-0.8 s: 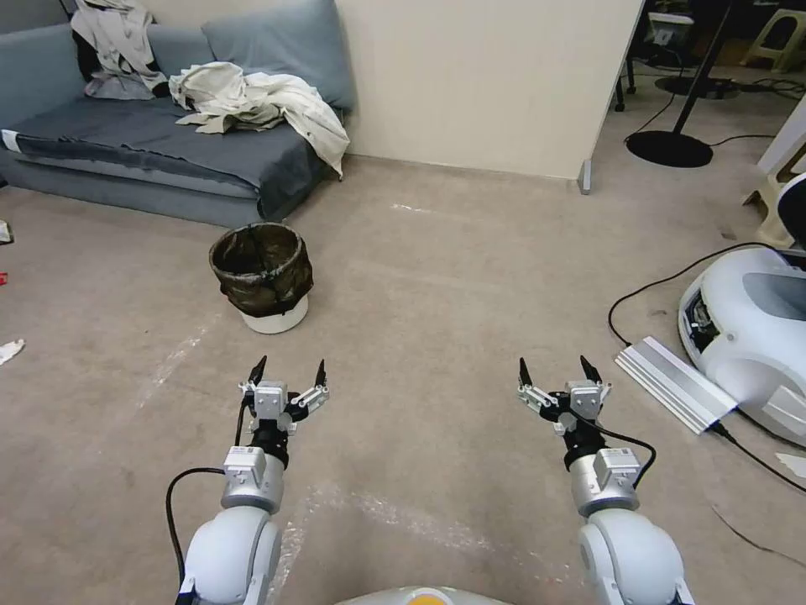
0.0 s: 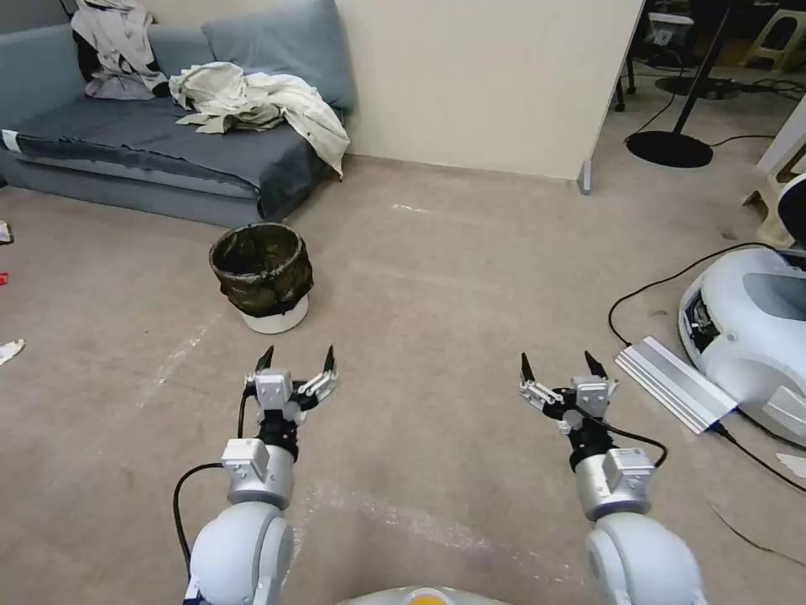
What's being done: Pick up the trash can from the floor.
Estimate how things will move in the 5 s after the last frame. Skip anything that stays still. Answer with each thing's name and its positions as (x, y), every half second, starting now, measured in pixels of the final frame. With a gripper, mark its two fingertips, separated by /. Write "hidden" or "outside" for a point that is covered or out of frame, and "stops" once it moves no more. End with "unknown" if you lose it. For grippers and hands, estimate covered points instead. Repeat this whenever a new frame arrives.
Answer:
trash can with black liner: (263, 277) (263, 277) (268, 276) (313, 267) (378, 259) (391, 260) (390, 282) (388, 319) (386, 354) (385, 367) (385, 367)
robot's left gripper: (274, 348)/(333, 346) (243, 345)/(307, 338) (234, 349)/(299, 340) (228, 352)/(293, 342) (227, 354)/(293, 343) (225, 354)/(291, 343) (227, 351)/(293, 341) (229, 351)/(294, 341) (233, 351)/(296, 341) (268, 348)/(319, 332) (302, 358)/(346, 345)
robot's right gripper: (585, 352)/(524, 353) (601, 332)/(535, 332) (601, 332)/(536, 333) (597, 330)/(532, 332) (594, 331)/(531, 333) (584, 332)/(522, 337) (583, 332)/(521, 336) stops

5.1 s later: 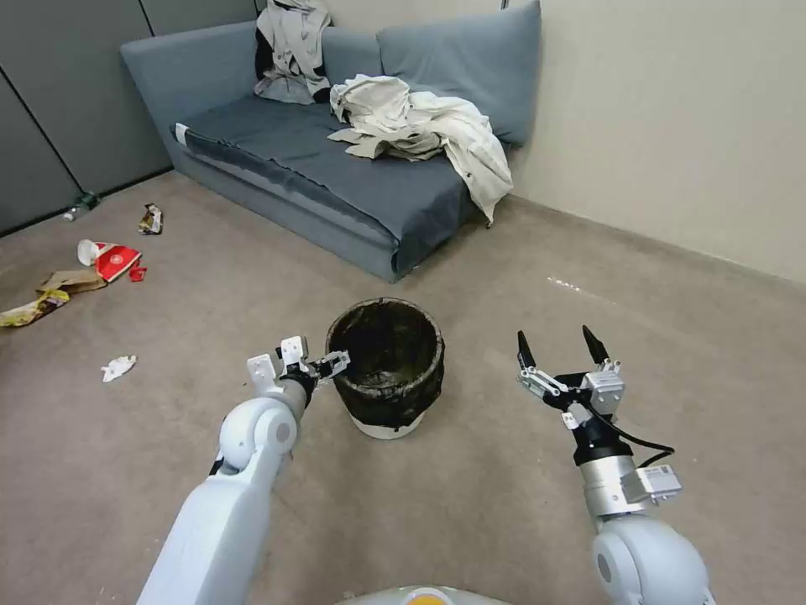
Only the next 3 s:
trash can with black liner: (385, 367) (386, 367) (387, 367) (386, 366) (378, 362) (369, 358) (364, 355)
robot's left gripper: (304, 359)/(347, 346) (317, 355)/(349, 344) (332, 358)/(346, 353) (336, 350)/(336, 350) (322, 342)/(323, 342) (309, 350)/(309, 349) (303, 348)/(303, 347)

